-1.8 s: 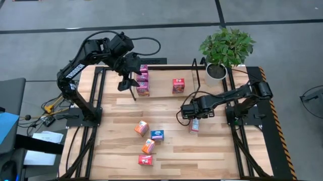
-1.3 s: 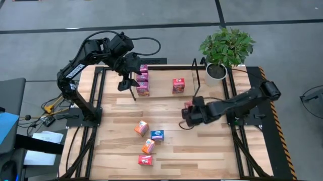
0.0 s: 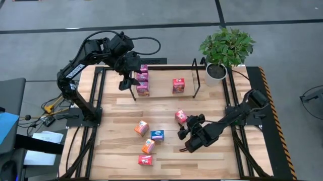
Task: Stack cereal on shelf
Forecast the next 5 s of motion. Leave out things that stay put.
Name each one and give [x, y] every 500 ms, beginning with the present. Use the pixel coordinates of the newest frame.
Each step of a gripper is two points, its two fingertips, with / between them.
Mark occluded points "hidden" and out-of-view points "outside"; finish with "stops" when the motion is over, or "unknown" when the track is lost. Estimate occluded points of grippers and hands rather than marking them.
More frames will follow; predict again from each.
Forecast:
red cereal box: [181, 118] [181, 118] [181, 118] [181, 118] [181, 118] [181, 117] [178, 106] [179, 92] [178, 88] [178, 86] [178, 85]
robot's right gripper: [178, 121]/[186, 115] [183, 122]/[192, 115] [182, 115]/[190, 105] [179, 120]/[186, 109] [179, 121]/[186, 111] [181, 118]/[186, 111] [179, 109]/[182, 103] [182, 95]/[182, 88] [182, 91]/[181, 85] [180, 89]/[180, 82] [181, 89]/[180, 82]

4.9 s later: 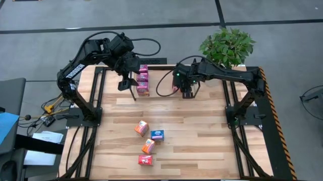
robot's right gripper: [181, 89]/[181, 83] [180, 87]/[180, 81] [181, 84]/[180, 78] [181, 82]/[180, 76] [182, 82]/[181, 75] [182, 82]/[181, 75] [184, 81]/[184, 73] [189, 84]/[189, 79] [186, 82]/[186, 78] [177, 101]/[177, 96] [163, 130]/[161, 119]

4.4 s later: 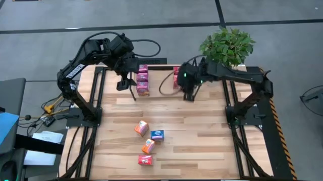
blue cereal box: [157, 136] [157, 136] [157, 136] [157, 136] [157, 136] [157, 130] [159, 107] [162, 85] [162, 79] [163, 74] [160, 72]
robot's right gripper: [181, 92]/[181, 87] [165, 126]/[163, 116] [157, 136]/[155, 124] [157, 139]/[156, 128] [160, 139]/[160, 129] [161, 135]/[160, 128] [165, 111]/[164, 104] [165, 82]/[165, 75] [166, 74]/[165, 68] stops

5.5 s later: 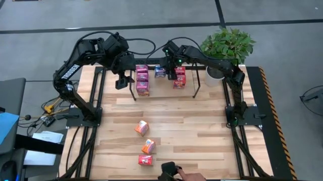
robot's left gripper: [135, 70]/[135, 81] [135, 70]/[135, 81] [135, 70]/[135, 81] [135, 70]/[135, 81] [135, 70]/[135, 81] [135, 70]/[135, 81] [134, 71]/[134, 82] [130, 70]/[130, 81] stops
robot's right gripper: [164, 73]/[163, 66] [164, 73]/[163, 67] [163, 73]/[163, 67] [162, 73]/[162, 66] [163, 74]/[162, 68] [163, 74]/[163, 65] [160, 74]/[160, 64] [151, 118]/[144, 109] [144, 133]/[136, 125] [142, 132]/[135, 125] [144, 131]/[137, 124]

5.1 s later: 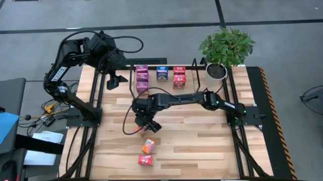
orange cereal box: [142, 128] [146, 120] [150, 113] [155, 99] [161, 80] [163, 82] stops
robot's right gripper: [145, 130]/[138, 123] [144, 129]/[138, 123] [145, 123]/[142, 119] [159, 95]/[158, 90] [159, 78]/[159, 73] [162, 80]/[162, 75] [164, 81]/[164, 76] stops

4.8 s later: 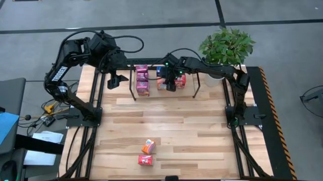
orange cereal box: [148, 147] [148, 147] [148, 147] [148, 147] [148, 147] [148, 147] [148, 147] [148, 147] [148, 147] [150, 142] [155, 133]
robot's right gripper: [163, 84]/[163, 78] [164, 83]/[164, 77] [162, 81]/[162, 73] [161, 82]/[160, 74] [155, 127]/[150, 119] [152, 150]/[146, 142] [152, 152]/[142, 143] [152, 149]/[144, 140] [153, 147]/[146, 139] [152, 146]/[147, 141] [155, 133]/[152, 127]

